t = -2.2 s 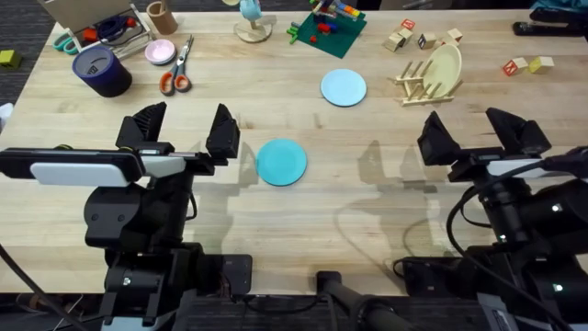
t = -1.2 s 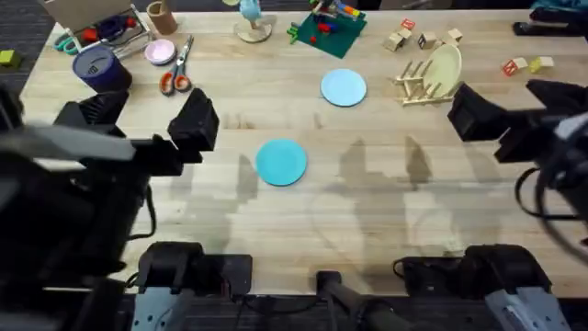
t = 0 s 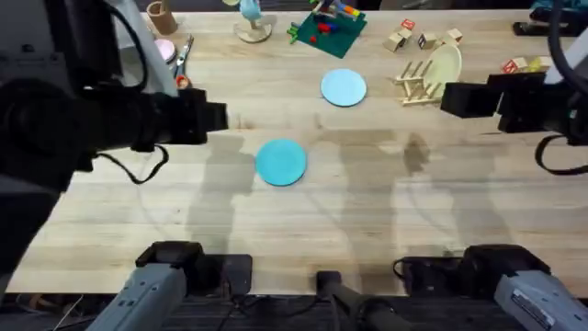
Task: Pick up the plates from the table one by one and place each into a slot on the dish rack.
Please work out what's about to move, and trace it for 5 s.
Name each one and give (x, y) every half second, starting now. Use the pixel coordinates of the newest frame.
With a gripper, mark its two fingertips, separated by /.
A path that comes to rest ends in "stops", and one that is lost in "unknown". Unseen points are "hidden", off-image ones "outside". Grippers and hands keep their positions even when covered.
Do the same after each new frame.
robot's left gripper: (220, 116)/(220, 116) (262, 137)/(262, 137) (267, 151)/(267, 151) (268, 155)/(268, 155) (266, 156)/(266, 156) (266, 154)/(266, 154) (266, 153)/(266, 153) (265, 152)/(265, 152) (267, 151)/(267, 151) (268, 146)/(268, 146) (277, 143)/(277, 143)

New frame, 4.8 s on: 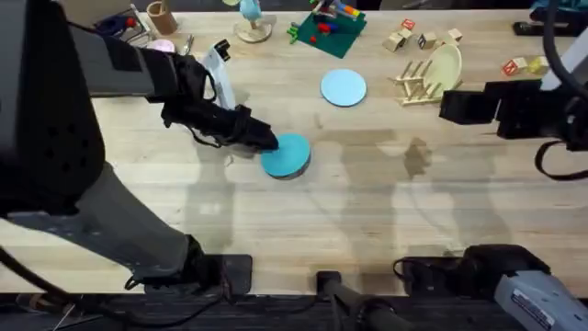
teal plate: (286, 154) (287, 154) (287, 154) (287, 154) (287, 154) (287, 155) (287, 156) (292, 149) (330, 130) (401, 88) (449, 57)
robot's left gripper: (275, 143)/(275, 143) (277, 143)/(277, 143) (277, 143)/(277, 143) (277, 143)/(277, 143) (277, 143)/(277, 143) (277, 143)/(277, 143) (277, 143)/(277, 143) (275, 141)/(275, 141) (255, 102)/(255, 102) (241, 78)/(241, 78) (219, 73)/(258, 88)
robot's right gripper: (450, 101)/(507, 99) (450, 101)/(506, 99) (427, 109)/(470, 120) (375, 110)/(409, 126) (320, 119)/(350, 132) (292, 138)/(320, 151) (299, 151)/(300, 151) (297, 145)/(297, 145) (337, 116)/(337, 116) (419, 74)/(419, 74) (461, 47)/(461, 47)

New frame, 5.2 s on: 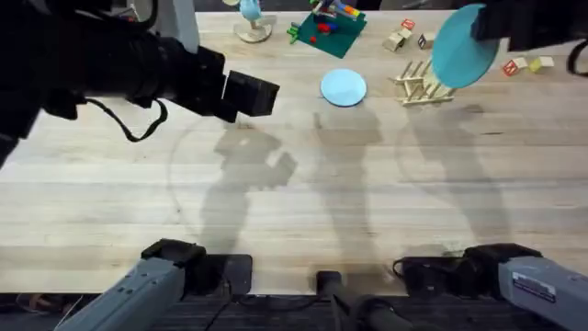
teal plate: (465, 46) (496, 19) (485, 27) (469, 36) (448, 46) (443, 57) (438, 68) stops
robot's left gripper: (213, 71)/(264, 90) (213, 71)/(264, 90) (213, 71)/(264, 90) (213, 71)/(264, 90) (213, 78)/(263, 97) (213, 78)/(263, 97) (213, 78)/(263, 97) (213, 72)/(264, 91) (232, 58)/(258, 67) (275, 33)/(275, 33) outside
robot's right gripper: (481, 29)/(481, 29) outside (510, 3)/(510, 3) (476, 24)/(476, 24) (458, 32)/(458, 32) (449, 44)/(449, 44) (443, 45)/(454, 43) (434, 39)/(479, 30) (470, 26)/(531, 19) (493, 41)/(561, 40) (492, 45)/(561, 44)

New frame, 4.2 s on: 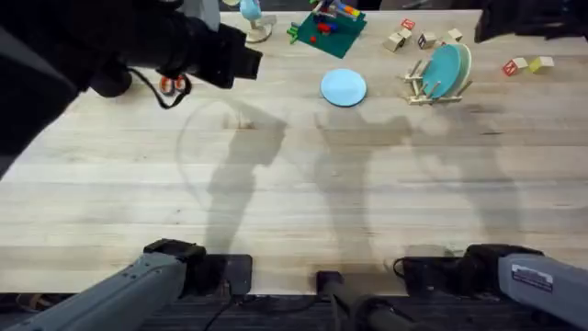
robot's left gripper: (252, 60)/(252, 60) (291, 22)/(291, 22) (316, 2)/(316, 2) (330, 31)/(330, 31) (331, 58)/(331, 58) (332, 71)/(332, 71) (333, 72)/(333, 72) (334, 78)/(334, 78) (334, 78)/(334, 78) (336, 83)/(336, 83) (336, 84)/(336, 84)
robot's right gripper: (484, 35)/(549, 33) (492, 45)/(561, 44) (492, 45)/(561, 44) (492, 45)/(561, 44) (492, 45)/(561, 44) (491, 46)/(559, 45) (486, 49)/(553, 48) stops

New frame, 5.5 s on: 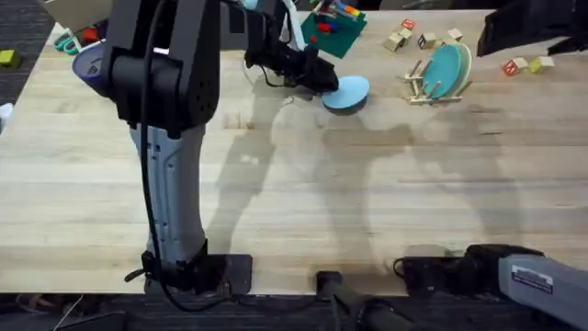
light blue plate: (345, 92) (345, 92) (345, 92) (345, 92) (345, 92) (345, 92) (345, 93) (345, 92) (348, 89) (366, 76) (409, 79)
robot's left gripper: (336, 85)/(336, 85) (336, 85)/(336, 85) (336, 85)/(336, 85) (336, 85)/(336, 85) (336, 85)/(336, 85) (336, 85)/(336, 85) (336, 86)/(336, 86) (336, 86)/(336, 86) (336, 86)/(336, 86) (333, 80)/(333, 80) (322, 54)/(322, 54)
robot's right gripper: (486, 49)/(553, 48) (478, 47)/(539, 49) (450, 52)/(499, 62) (418, 67)/(456, 81) (388, 81)/(418, 102) (350, 84)/(377, 105) (346, 91)/(363, 105) (356, 97)/(356, 97) (358, 94)/(358, 94) (381, 71)/(381, 71) (429, 78)/(429, 78)

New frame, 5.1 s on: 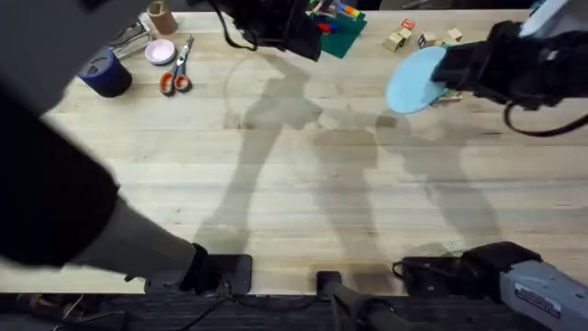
light blue plate: (419, 80) (455, 72) (487, 58) (510, 35) (506, 27) (496, 26) (491, 27) (475, 31) (459, 45) (445, 61) (435, 70)
robot's left gripper: (316, 53)/(316, 53) (274, 43)/(274, 43) (222, 44)/(278, 66) (222, 45)/(278, 67) (222, 45)/(278, 67) (221, 50)/(277, 71) stops
robot's right gripper: (440, 78)/(440, 78) (482, 69)/(482, 69) (513, 44)/(513, 44) (538, 21)/(538, 21) (526, 13)/(526, 13) (514, 16)/(514, 16) (512, 16)/(512, 16) (497, 16)/(497, 16) (474, 35)/(475, 35) (458, 52)/(458, 52) (450, 55)/(450, 55)

